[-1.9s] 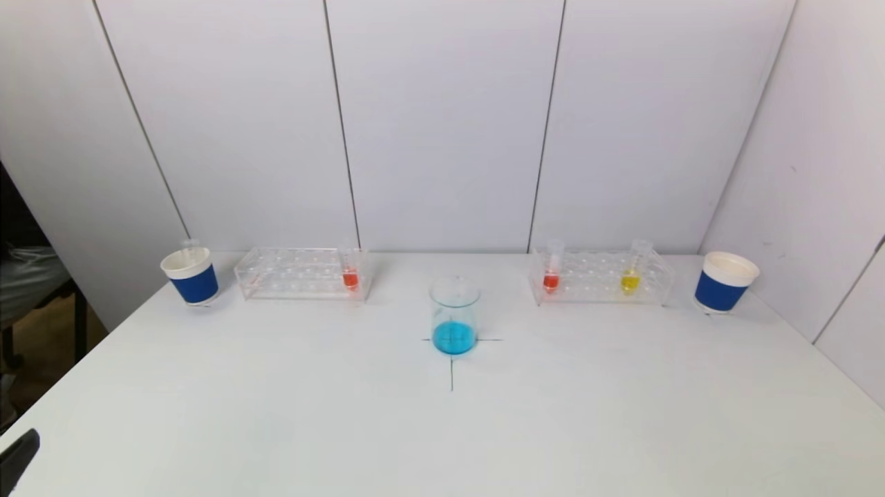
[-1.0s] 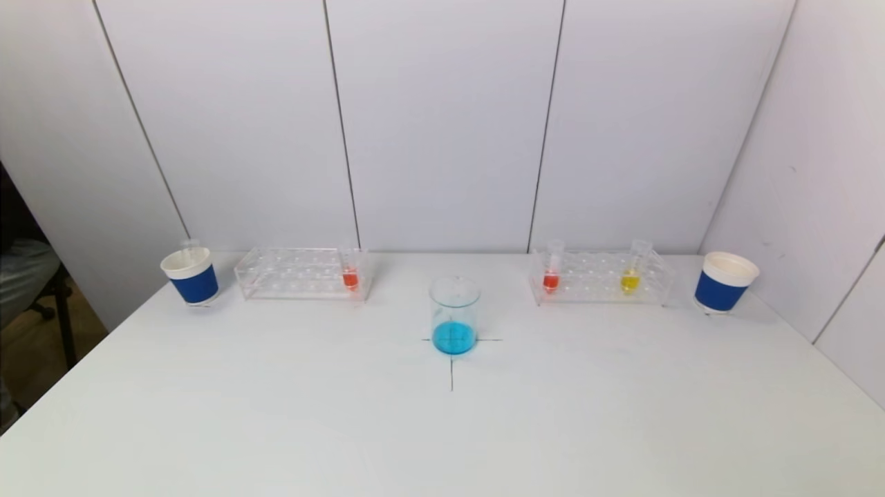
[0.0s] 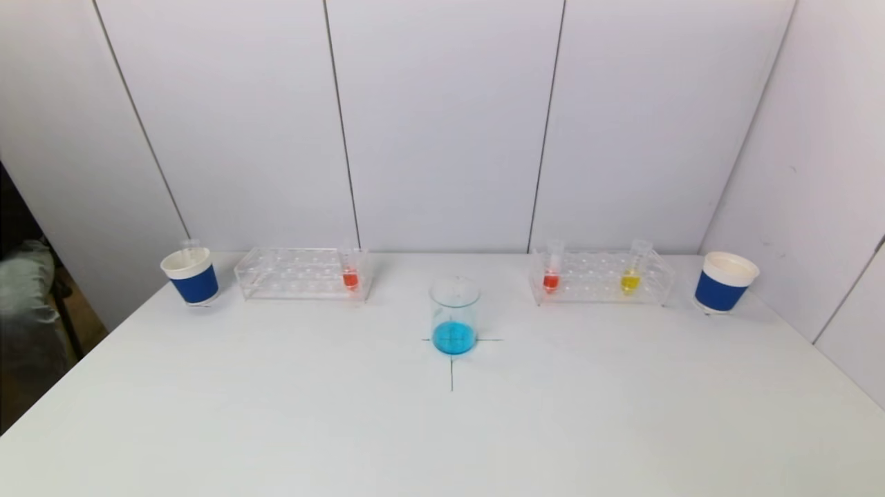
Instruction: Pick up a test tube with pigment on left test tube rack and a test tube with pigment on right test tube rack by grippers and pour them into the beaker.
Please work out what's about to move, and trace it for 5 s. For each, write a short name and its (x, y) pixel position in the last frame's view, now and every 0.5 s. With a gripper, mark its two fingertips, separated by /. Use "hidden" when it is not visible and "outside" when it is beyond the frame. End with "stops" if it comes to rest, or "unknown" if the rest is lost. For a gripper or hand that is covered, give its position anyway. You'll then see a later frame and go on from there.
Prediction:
robot's right gripper: outside outside outside outside outside (699, 189)/(787, 195) (598, 227)/(668, 230) (569, 252)/(631, 254) (558, 258)/(617, 261) (549, 259)/(607, 262) (542, 257)/(598, 260)

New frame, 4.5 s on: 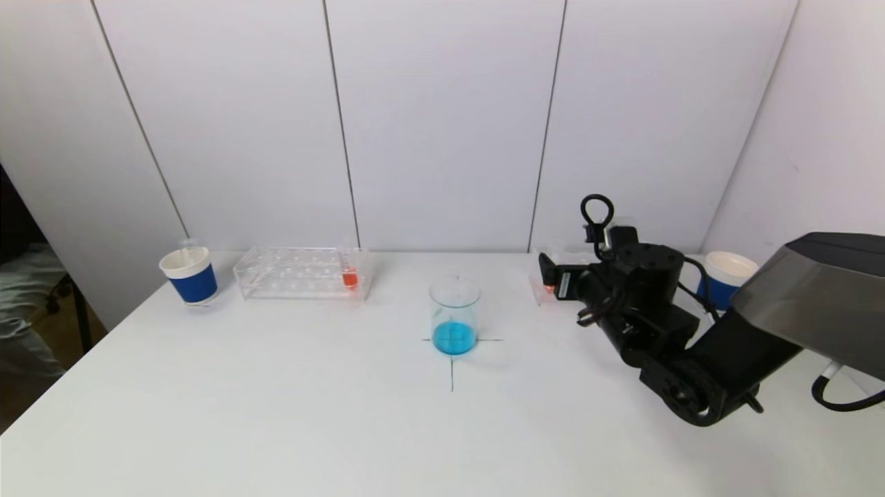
robot's right gripper: (549, 259)/(606, 262) (542, 257)/(597, 260) (538, 259)/(592, 261) (536, 259)/(590, 261) (534, 253)/(587, 256) stops

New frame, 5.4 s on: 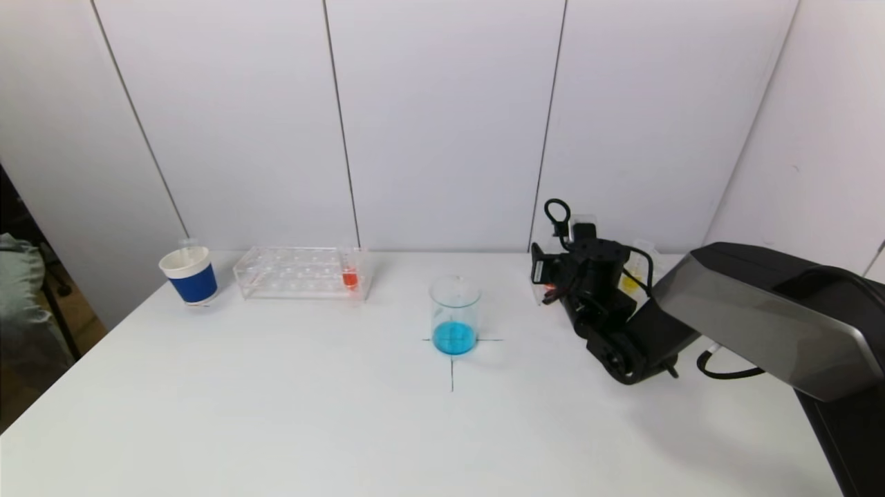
test tube with red pigment: (553, 268) (553, 268) (554, 265) (556, 248) (559, 230) (564, 201) (557, 170) (533, 168) (511, 178) (493, 194) (481, 200)
robot's right gripper: (541, 249)/(573, 251) (550, 250)/(563, 251) (550, 250)/(563, 251) (552, 242)/(565, 243) (555, 223)/(569, 223) (562, 186)/(577, 186) (551, 149)/(566, 148) (519, 151)/(532, 144) (492, 175)/(502, 164) (471, 203)/(477, 189) (466, 205)/(470, 190)

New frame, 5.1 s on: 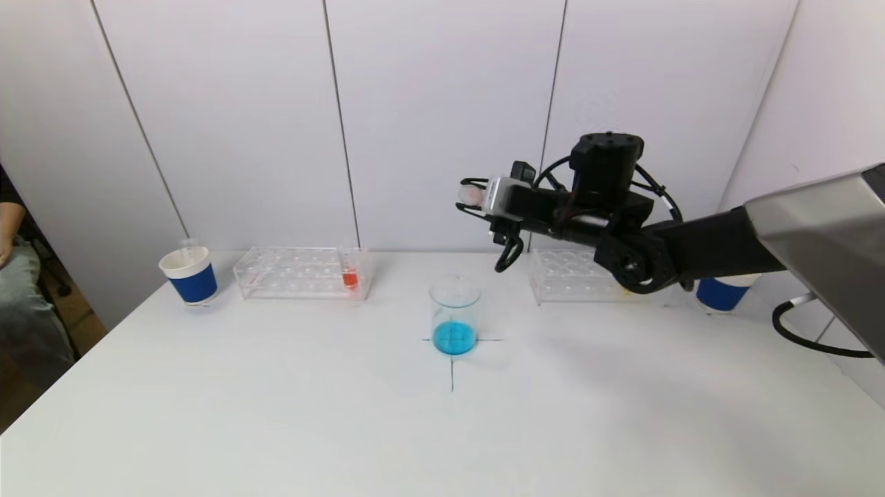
test tube with red pigment: (480, 197) (474, 219) (472, 228) (472, 231) (473, 234) (472, 235) (470, 236) (469, 236) (468, 232) stops
robot's right gripper: (462, 203)/(467, 187) (459, 225)/(462, 209) (463, 241)/(464, 226) (463, 242)/(465, 227) (461, 242)/(463, 227) stops

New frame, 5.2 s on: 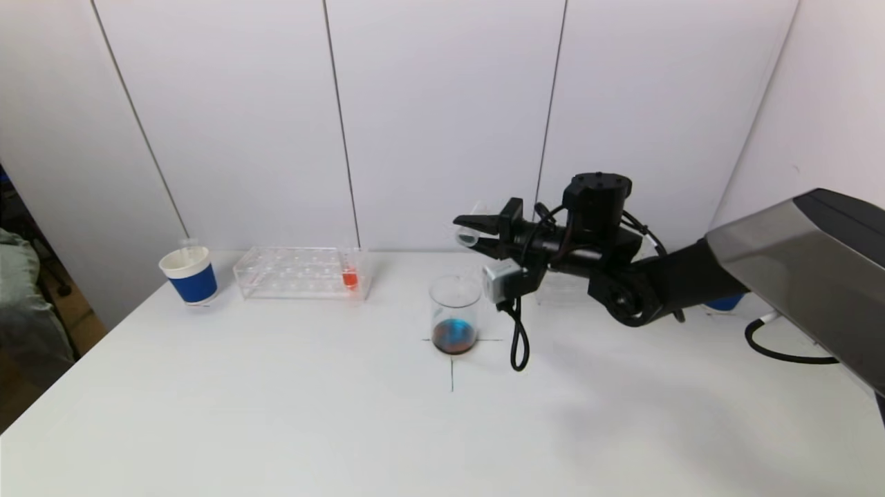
test tube with red pigment: (472, 225) (503, 192) (534, 160) (580, 117) (665, 82) (752, 97) (805, 126) (790, 161) (772, 195) (760, 213) (747, 231)
robot's right gripper: (462, 235)/(461, 222) (487, 195)/(493, 180) (516, 154)/(528, 142) (564, 101)/(581, 94) (656, 57)/(676, 54) (752, 71)/(773, 71) (799, 103)/(821, 105) (785, 140)/(805, 143) (763, 180)/(781, 183) (752, 197)/(769, 200) (740, 215)/(755, 218)

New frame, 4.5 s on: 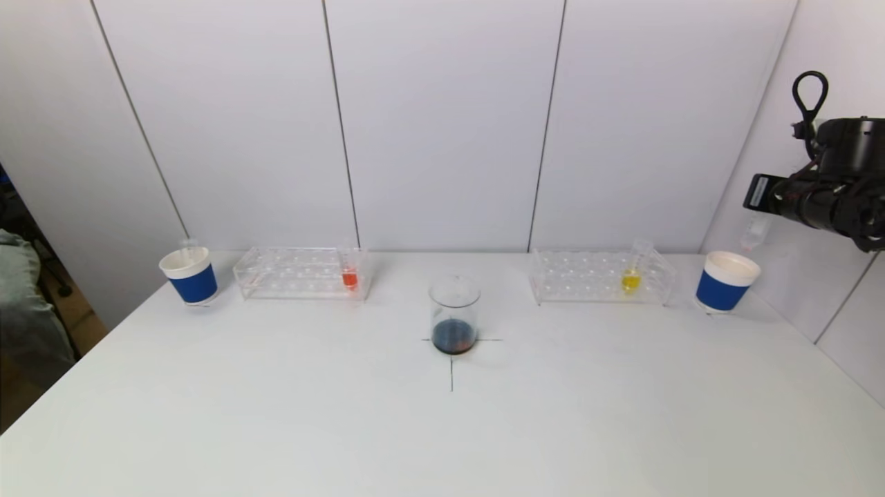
test tube with red pigment: (759, 214) (746, 232) (741, 243) (735, 254) (732, 262) (732, 262) (729, 266) stops
robot's right gripper: (751, 199)/(768, 202) (739, 216)/(755, 219) (732, 233)/(747, 236) (729, 245)/(744, 249) (729, 246)/(744, 250) (729, 248)/(744, 251) (719, 244)/(756, 252) (709, 240)/(769, 254) (714, 236)/(774, 250) (716, 217)/(784, 229) (744, 194)/(831, 204)

